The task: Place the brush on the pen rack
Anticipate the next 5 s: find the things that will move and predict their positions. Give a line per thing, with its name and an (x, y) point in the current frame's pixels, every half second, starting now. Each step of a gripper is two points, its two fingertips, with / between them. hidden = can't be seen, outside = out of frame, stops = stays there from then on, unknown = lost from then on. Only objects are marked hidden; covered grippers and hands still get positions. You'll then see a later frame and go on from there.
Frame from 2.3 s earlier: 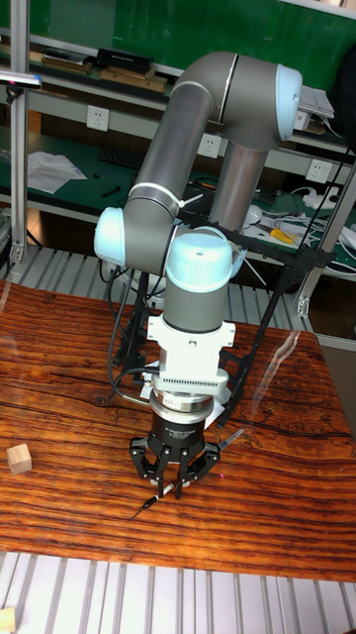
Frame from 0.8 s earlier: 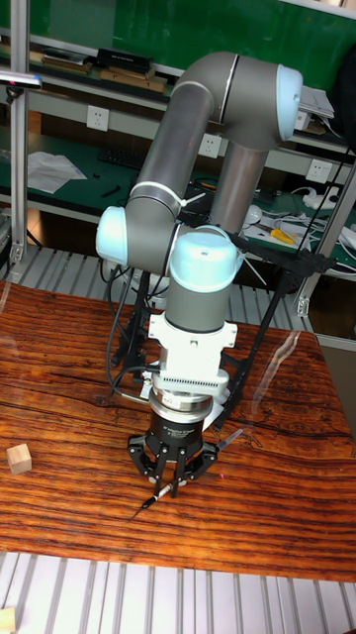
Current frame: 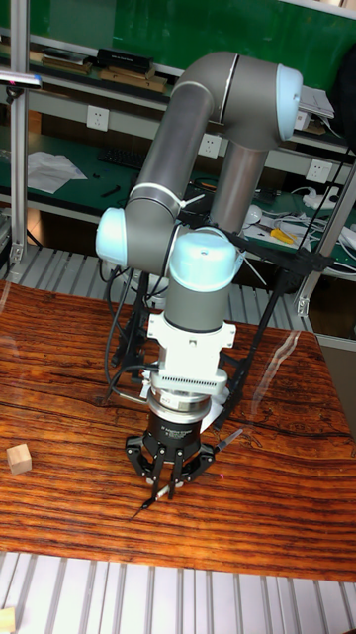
black two-finger gripper: (154, 497)/(170, 499) (155, 492)/(172, 494) (157, 488)/(174, 489) (161, 483)/(177, 484) (172, 472)/(187, 473) (183, 461)/(198, 461) (187, 459)/(201, 460) (190, 457)/(205, 458) (190, 457)/(204, 459) stops

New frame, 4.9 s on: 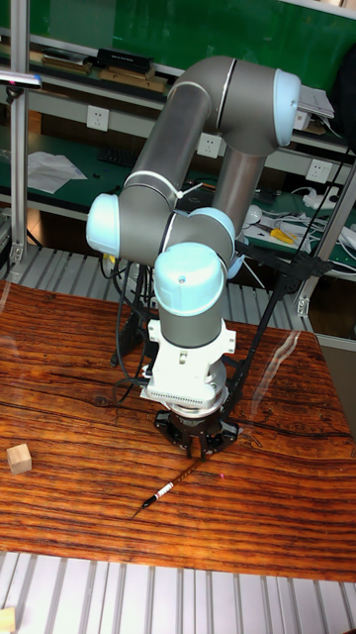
black two-finger gripper: (189, 457)/(203, 460) (188, 460)/(201, 464) (187, 464)/(199, 467) (186, 465)/(198, 469) (186, 466)/(196, 471) (185, 466)/(195, 471) (187, 469)/(197, 473) (191, 473)/(201, 477) (192, 472)/(200, 475) (192, 469)/(199, 472) (193, 466)/(200, 469)

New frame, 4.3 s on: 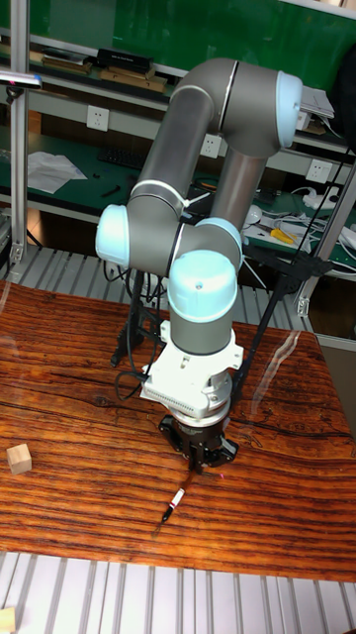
brown calligraphy brush with clear cap: (194, 471) (195, 468) (195, 464) (197, 462) (199, 462) (204, 460) (209, 459) (213, 456) (216, 454) (219, 452) (221, 450)
black two-finger gripper: (192, 470)/(199, 474) (193, 467)/(200, 471) (194, 464)/(201, 468) (195, 462)/(202, 466) (197, 462)/(205, 466) (202, 461)/(209, 465) (206, 460)/(214, 463) (209, 457)/(217, 460) (212, 455)/(220, 458) (215, 454)/(223, 456) (216, 452)/(225, 453)

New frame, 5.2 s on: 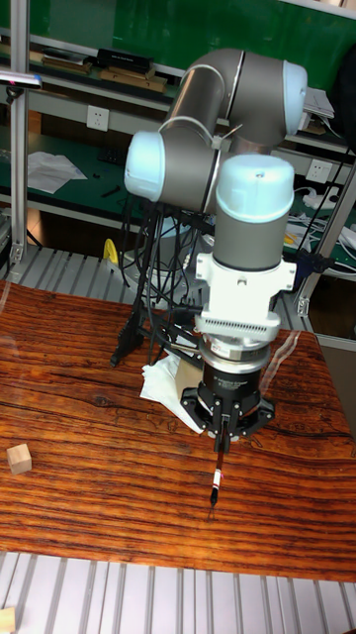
brown calligraphy brush with clear cap: (221, 449) (221, 442) (221, 435) (223, 429) (231, 432) (240, 435) (244, 436) (241, 437) (241, 438) (238, 439) (234, 440)
black two-finger gripper: (217, 451)/(226, 452) (217, 444)/(225, 444) (217, 437)/(225, 435) (218, 431)/(226, 429) (226, 434)/(233, 431) (233, 437)/(240, 433) (238, 439)/(244, 435) (237, 440)/(242, 435) (237, 441)/(241, 436) (234, 443)/(238, 437) (230, 444)/(234, 438)

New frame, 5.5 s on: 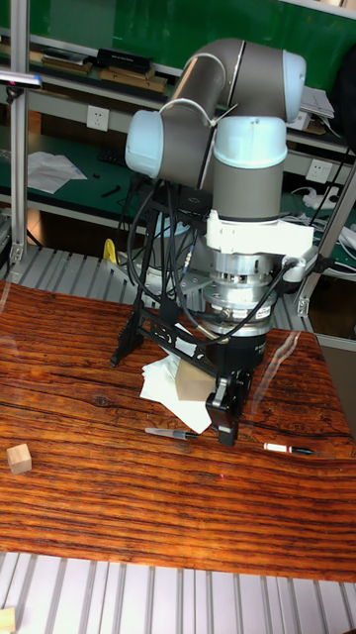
brown calligraphy brush with clear cap: (230, 441) (225, 441) (229, 438) (236, 435) (242, 432) (245, 428) (246, 423) (250, 417) (259, 411) (270, 406) (261, 394)
black two-finger gripper: (226, 445)/(230, 439) (222, 444)/(226, 439) (227, 442)/(230, 436) (233, 438)/(236, 433) (240, 435)/(242, 430) (246, 430)/(247, 425) (251, 425)/(250, 420) (258, 419)/(255, 413) (267, 412)/(263, 407) (277, 406)/(273, 402) (266, 395)/(263, 391)

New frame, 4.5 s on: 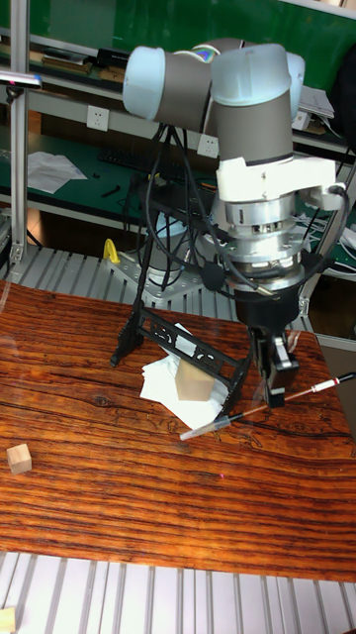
brown calligraphy brush with clear cap: (270, 406) (261, 394) (252, 383) (243, 371) (225, 375) (214, 377) (209, 379) (204, 372) (196, 357) (190, 345) (186, 339)
black two-finger gripper: (277, 406)/(273, 402) (266, 395)/(263, 391) (255, 384)/(253, 379) (244, 373)/(243, 368) (225, 378)/(226, 372) (213, 381)/(215, 375) (208, 382)/(211, 376) (204, 375)/(207, 370) (197, 359)/(200, 354) (191, 346)/(194, 342) (186, 341)/(189, 336)

